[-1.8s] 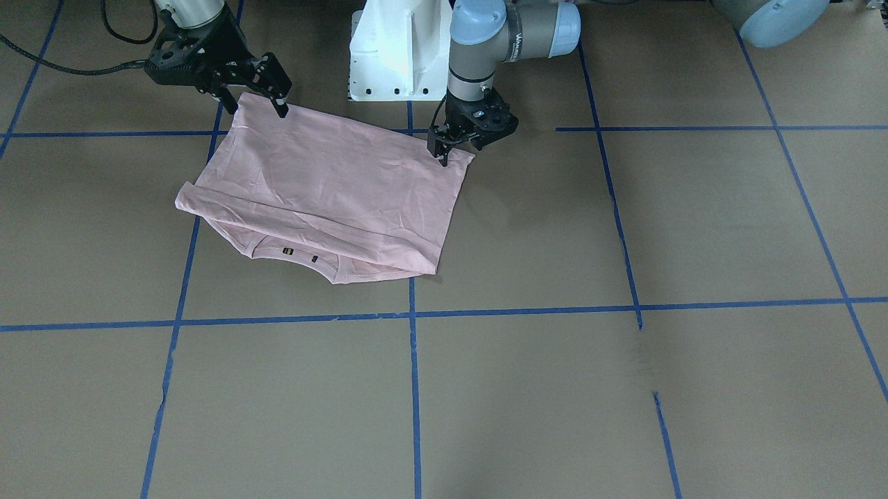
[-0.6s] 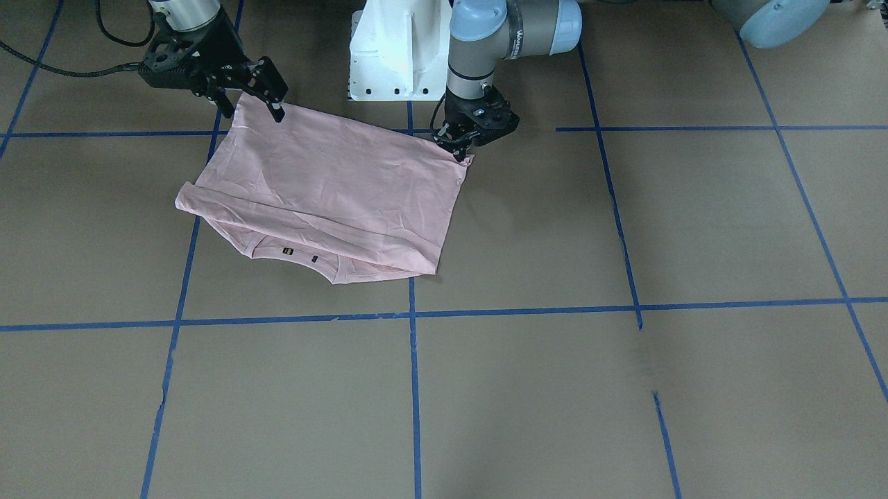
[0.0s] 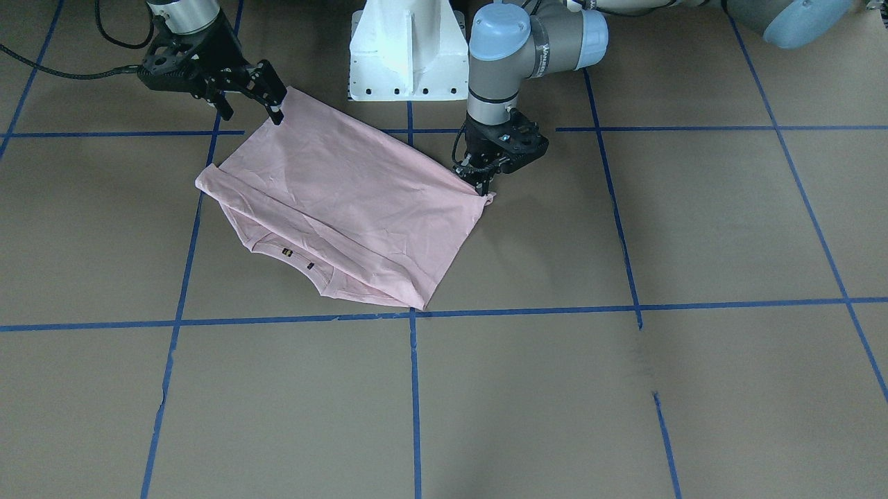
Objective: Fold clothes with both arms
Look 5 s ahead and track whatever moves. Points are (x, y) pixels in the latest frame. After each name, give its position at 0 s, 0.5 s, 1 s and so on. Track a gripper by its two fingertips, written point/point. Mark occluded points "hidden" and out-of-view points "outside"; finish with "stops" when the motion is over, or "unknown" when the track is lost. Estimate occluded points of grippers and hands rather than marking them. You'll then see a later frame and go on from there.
pink T-shirt: (343, 207) (374, 241) (405, 275) (415, 289) (419, 296) stops
robot's left gripper: (481, 197)/(480, 197) (494, 271)/(494, 272) (520, 358)/(519, 358) (505, 408)/(504, 409) (535, 414)/(498, 424) (542, 329)/(496, 345) (522, 200)/(486, 221) (500, 149)/(471, 174) (497, 149)/(470, 174) (496, 155)/(469, 178) (495, 160)/(470, 181)
robot's right gripper: (279, 122)/(233, 118) (276, 123)/(229, 119) (280, 121)/(233, 118) (281, 121)/(234, 118) (286, 127)/(239, 124) (292, 135)/(244, 134) stops

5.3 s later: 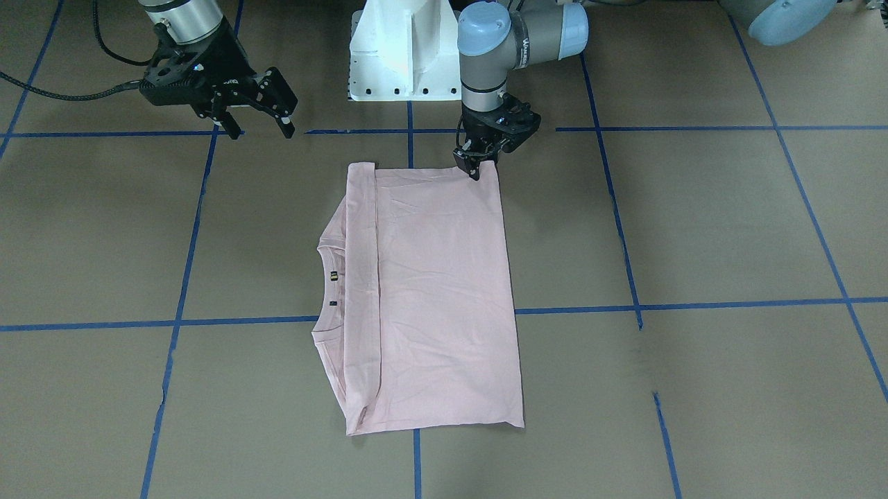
pink T-shirt: (423, 301) (423, 301) (423, 301) (423, 301) (423, 301) (423, 301) (423, 301) (423, 301) (423, 300) (423, 298) (419, 280)
robot's left gripper: (492, 166)/(474, 181) (483, 171)/(479, 174) (477, 168)/(477, 169) (477, 166)/(477, 166) (478, 167)/(477, 167) (477, 167)/(476, 168) (477, 167)/(476, 167) (476, 166)/(475, 167) (476, 167)/(476, 168) (476, 167)/(475, 168) (472, 160)/(471, 160)
robot's right gripper: (290, 135)/(240, 137) (290, 136)/(241, 137) (292, 136)/(243, 138) (339, 158)/(294, 150) (369, 182)/(330, 167) (381, 191)/(343, 175) (382, 194)/(344, 177) (381, 193)/(345, 177) (370, 190)/(359, 186) (367, 188)/(364, 187) (365, 178)/(362, 177)

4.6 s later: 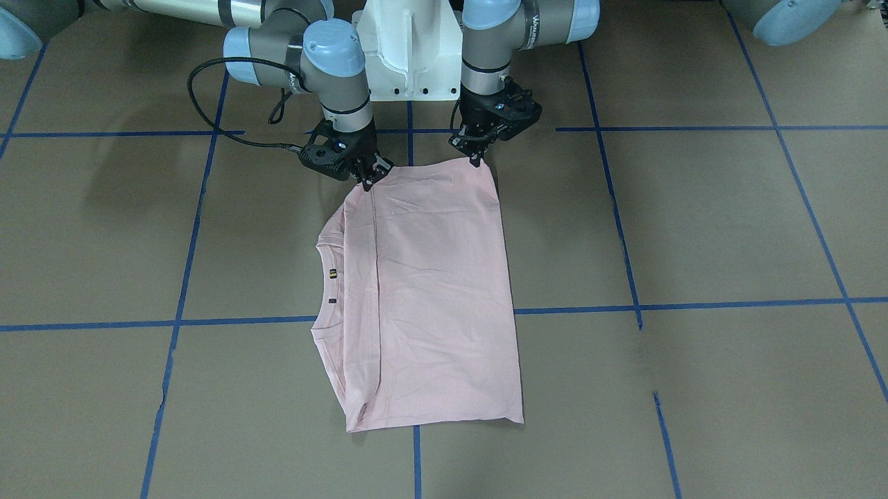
pink T-shirt: (423, 298) (417, 276) (415, 237) (415, 222) (416, 239) (418, 256) (424, 279) (421, 290) (417, 298) stops
robot's left gripper: (476, 167)/(475, 167) (469, 155)/(469, 155) (458, 104)/(457, 104) (461, 91)/(460, 91) (466, 154)/(466, 154) (467, 191)/(466, 192) (486, 247)/(485, 247) (517, 314)/(494, 328) (541, 311)/(503, 331) (708, 318)/(655, 323) outside/(879, 288)
robot's right gripper: (368, 187)/(365, 186) (361, 173)/(358, 172) (350, 142)/(347, 141) (359, 121)/(356, 121) (356, 156)/(353, 156) (363, 191)/(360, 190) (372, 280)/(369, 279) (405, 372)/(383, 362) (378, 410)/(332, 385) (168, 409)/(105, 392) outside

